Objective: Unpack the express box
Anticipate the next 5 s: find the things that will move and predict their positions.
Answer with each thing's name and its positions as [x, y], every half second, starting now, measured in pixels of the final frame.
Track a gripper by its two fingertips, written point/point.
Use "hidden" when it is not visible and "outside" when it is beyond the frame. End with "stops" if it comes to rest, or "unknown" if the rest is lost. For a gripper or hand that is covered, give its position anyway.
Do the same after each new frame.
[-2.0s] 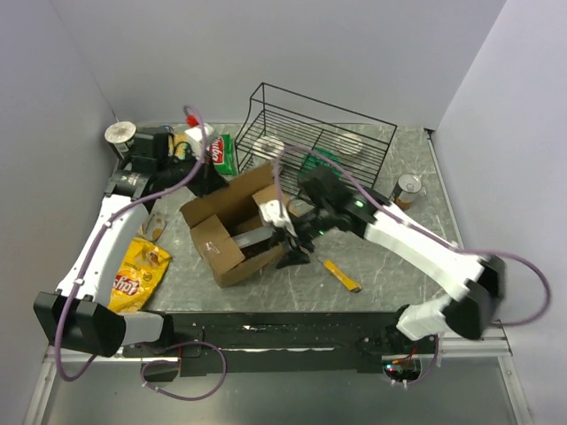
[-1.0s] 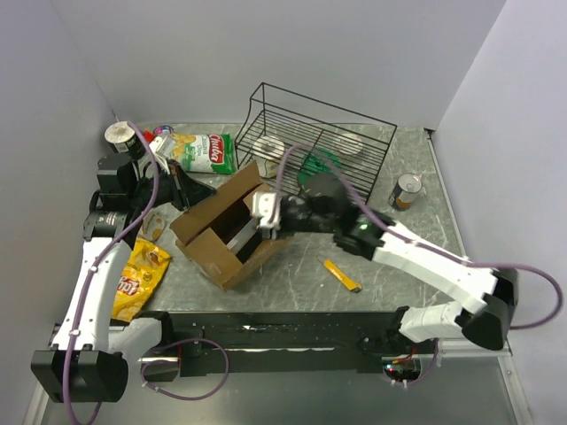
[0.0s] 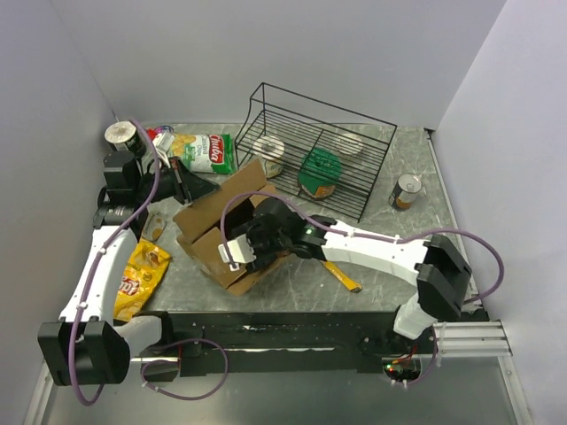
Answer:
brown cardboard box: [231, 230] [239, 230] [241, 232] [241, 229] [242, 230] [242, 229] [242, 234] [239, 230] [234, 218] stops
red and silver toothpaste box: hidden hidden hidden [287, 242] [347, 260] [345, 247] [347, 237] hidden hidden [347, 237] [347, 237]
robot's left gripper: [219, 186]/[219, 186] [226, 186]/[226, 186] [228, 190]/[228, 190] [226, 185]/[226, 185] [226, 186]/[226, 186] [226, 187]/[226, 187] [232, 192]/[232, 192] [233, 186]/[233, 186] [220, 175]/[220, 175] stops
robot's right gripper: [250, 253]/[242, 232] [246, 241]/[239, 227] [246, 231]/[245, 228] [295, 223]/[295, 220] [344, 257]/[345, 255] [336, 239]/[344, 220] [270, 239]/[268, 224] [256, 254]/[250, 243] [249, 244]/[240, 228] [236, 240]/[228, 226] [242, 236]/[237, 226]

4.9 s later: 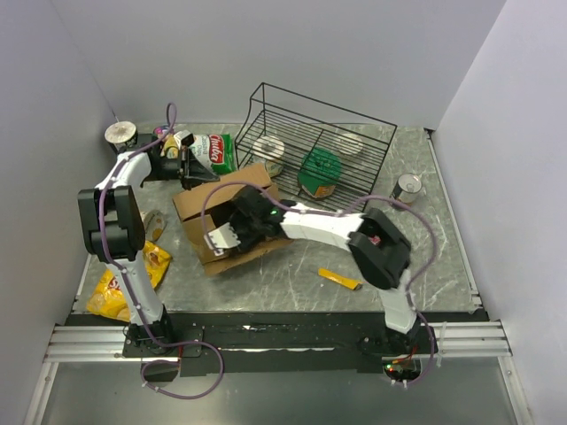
brown cardboard box: [231, 220] [229, 220] [229, 224] [245, 230] [242, 229] [246, 231] [247, 236] [247, 243] [248, 244] [251, 244] [257, 247]
long black box: hidden [259, 231] [342, 250] [346, 264] stops
pink cylindrical case: hidden [211, 218] [212, 220] [229, 232] hidden hidden hidden hidden hidden hidden hidden
robot's left gripper: [219, 179]/[219, 179] [217, 179]/[217, 179] [219, 187]/[219, 187] [222, 179]/[222, 179] [216, 184]/[216, 184] [215, 180]/[215, 180] [216, 187]/[216, 187] [215, 196]/[215, 196] [212, 190]/[212, 190] [209, 187]/[209, 187] [211, 176]/[217, 174]
robot's right gripper: [239, 235]/[234, 225] [265, 236]/[263, 223] [337, 255]/[342, 243] [322, 233]/[334, 212] [266, 229]/[270, 210] [239, 209]/[241, 197] [240, 241]/[245, 219] [243, 250]/[247, 233] [249, 234]/[247, 217] [262, 255]/[256, 239] [272, 257]/[265, 238]

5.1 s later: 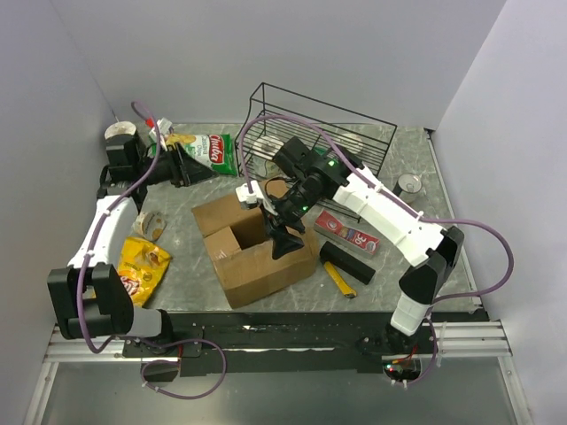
brown cardboard box: [258, 247] [258, 247] [259, 246] [262, 241] [265, 239] [265, 235] [266, 227] [270, 232] stops
pink cylindrical case: hidden hidden hidden hidden [259, 268] [259, 267] hidden [273, 260] [271, 261] [268, 261] [266, 263]
robot's left gripper: [211, 174]/[218, 173] [221, 192]/[229, 194] [232, 206]/[232, 206] [234, 203]/[234, 203] [235, 201]/[235, 201] [235, 199]/[235, 199] [242, 196]/[242, 196] [245, 200]/[245, 200] stops
robot's right gripper: [273, 258]/[265, 238] [274, 258]/[268, 239] [274, 263]/[271, 253] [295, 280]/[290, 263] [297, 284]/[294, 269] [292, 294]/[290, 276] [296, 260]/[300, 244] [310, 245]/[312, 231] [269, 228]/[270, 220] [253, 235]/[253, 227] [233, 261]/[235, 237]

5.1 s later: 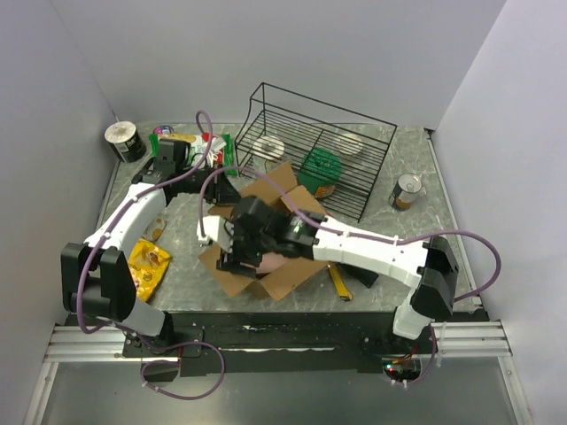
robot's right gripper: [232, 272]/[234, 247] [240, 259]/[243, 248] [252, 227]/[255, 210] [267, 269]/[262, 251] [263, 277]/[254, 256] [266, 265]/[266, 265] [266, 215]/[266, 215] [274, 276]/[270, 257] [262, 275]/[256, 246] [250, 259]/[249, 253] [261, 240]/[261, 240]

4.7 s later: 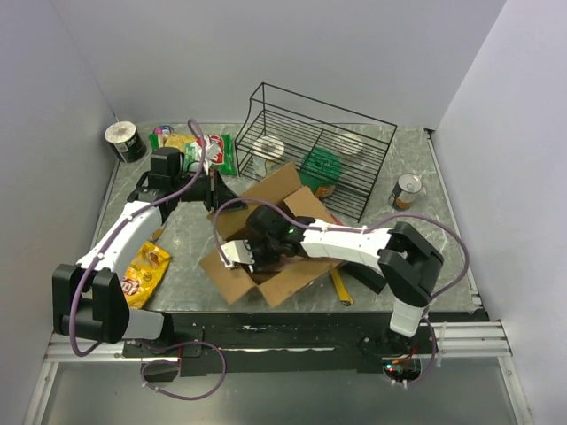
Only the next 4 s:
brown cardboard box: [268, 238] [270, 248] [269, 252] [267, 252] [265, 251] [266, 249] [252, 242] [228, 236] [227, 236]
pink cylindrical case: [268, 263] [268, 267] [267, 267] [265, 276] [264, 276] [272, 242] [286, 206] [320, 225] [279, 246]
robot's left gripper: [247, 205]/[247, 205] [242, 212]/[242, 212] [242, 215]/[242, 215] [242, 218]/[242, 218] [241, 215]/[241, 215] [241, 210]/[241, 210] [219, 207]/[219, 207] [184, 206]/[197, 205] [160, 163]/[189, 168]
robot's right gripper: [257, 258]/[257, 258] [259, 227]/[259, 227] [272, 278]/[267, 257] [269, 290]/[263, 261] [265, 287]/[259, 267] [271, 250]/[268, 225] [280, 205]/[289, 180] [307, 230]/[321, 213] [322, 187]/[348, 167]

